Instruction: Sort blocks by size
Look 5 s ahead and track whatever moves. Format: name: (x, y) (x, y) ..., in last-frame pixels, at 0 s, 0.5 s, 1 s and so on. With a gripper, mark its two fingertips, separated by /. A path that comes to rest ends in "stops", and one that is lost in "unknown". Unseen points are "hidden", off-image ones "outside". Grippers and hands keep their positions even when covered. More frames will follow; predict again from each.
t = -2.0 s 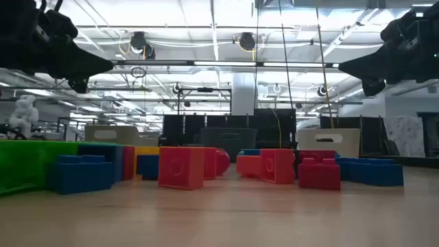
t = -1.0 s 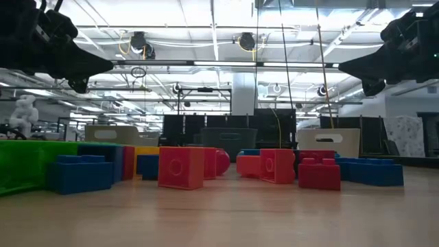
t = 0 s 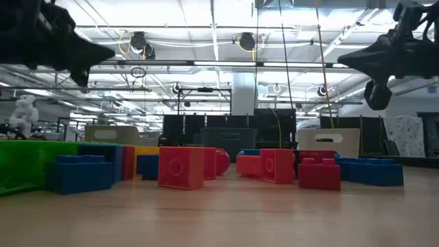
robot's left gripper: (116, 50)/(116, 49) (111, 12)/(111, 10) outside (125, 22)/(125, 21) (134, 78)/(137, 71) (111, 112)/(118, 112) (105, 127)/(112, 127) (117, 125)/(125, 125) (109, 129)/(119, 127) (92, 140)/(111, 142) (96, 161)/(111, 165)
robot's right gripper: (338, 60)/(338, 60) (338, 54)/(338, 54) (352, 11)/(352, 11) outside (362, 2)/(358, 18) (357, 13)/(355, 30) (356, 14)/(354, 32) (357, 18)/(355, 36) stops

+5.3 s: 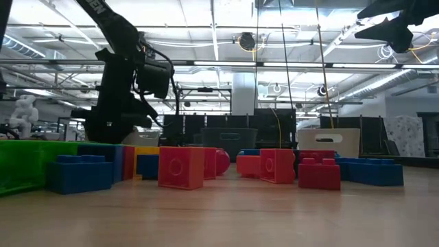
green block: hidden (126, 122) (142, 103) (134, 112) hidden hidden hidden hidden hidden hidden hidden
robot's left gripper: (95, 160)/(103, 163) (130, 130)/(139, 129) (144, 97)/(152, 97) (130, 123)/(138, 125) (124, 122)/(141, 125) (144, 95)/(156, 91) (135, 89)/(153, 84) (104, 119)/(121, 119) (96, 142)/(114, 142) (99, 152)/(117, 152) (101, 155)/(114, 155)
robot's right gripper: (357, 18)/(355, 36) (357, 19)/(355, 36) (357, 19)/(355, 36) (357, 19)/(355, 36) (357, 19)/(355, 36) (357, 19)/(355, 37) (357, 21)/(356, 38) (359, 27)/(358, 43) stops

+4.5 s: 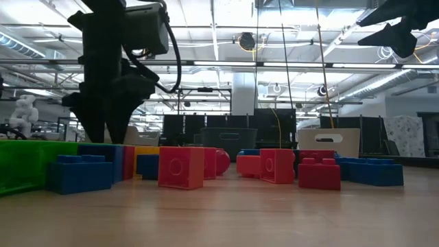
robot's left gripper: (99, 152)/(117, 152) (101, 155)/(114, 155) (111, 140)/(116, 140) (113, 135)/(120, 134) (104, 137)/(121, 137) (107, 162)/(121, 168) (112, 149)/(127, 151) (130, 91)/(148, 92) (114, 117)/(131, 121) (113, 120)/(130, 126) (125, 95)/(142, 91)

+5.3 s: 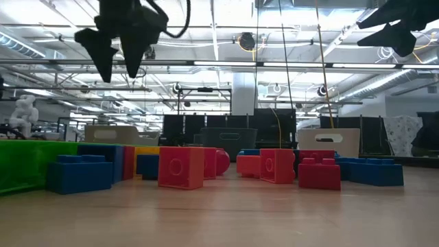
robot's left gripper: (109, 86)/(134, 81) (122, 126)/(154, 123) (123, 161)/(156, 165) (132, 164)/(148, 166) (134, 113)/(148, 113) (123, 115)/(135, 117) (119, 129)/(134, 132) (134, 101)/(149, 96) (92, 87)/(123, 86) (36, 91)/(83, 96) outside/(56, 139)

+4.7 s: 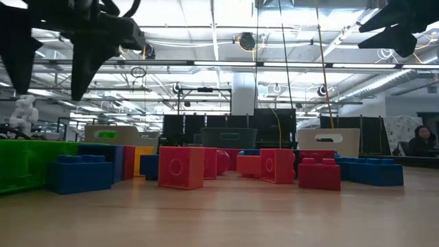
light blue block: hidden hidden hidden (79, 132) (125, 112) (123, 115) hidden hidden hidden hidden hidden
long green block: (31, 167) (31, 167) (36, 170) (42, 171) stops
blue studded block: (80, 174) (80, 174) (91, 174) (102, 174) stops
blue block: (100, 163) (100, 163) (111, 164) (122, 164) (126, 165) stops
red block: (121, 163) (121, 163) (131, 163) (141, 163) stops
yellow block: (141, 161) (141, 161) (150, 161) (158, 161) stops
small blue block: (154, 167) (154, 167) (159, 167) (166, 167) (170, 167) stops
robot's left gripper: (21, 97)/(74, 104) outside/(50, 165) outside/(49, 181) (93, 139)/(129, 137) (128, 116)/(150, 113) (121, 117)/(139, 118) (116, 120)/(134, 122) (135, 109)/(154, 103) (114, 85)/(135, 72) (59, 92)/(113, 86) (1, 166)/(70, 169)

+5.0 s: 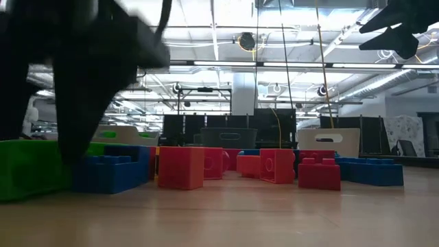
long green block: (45, 170) (40, 170) (110, 116) (148, 89) (140, 110) (139, 128) stops
blue block: (126, 165) (126, 165) (137, 167) (144, 168) stops
red block: (143, 163) (158, 163) (162, 163) stops
small blue block: (170, 167) hidden hidden (197, 167) stops
red square block: (207, 163) (209, 163) (219, 163) (225, 163) stops
robot's left gripper: (1, 166)/(70, 169) (36, 192)/(69, 197) (120, 116)/(142, 115) (141, 97)/(154, 97) (132, 106)/(145, 107) (140, 110)/(159, 108) (190, 106)/(206, 98) (190, 137)/(202, 135) (189, 152)/(194, 158) (193, 150)/(195, 152) (198, 135)/(199, 134)

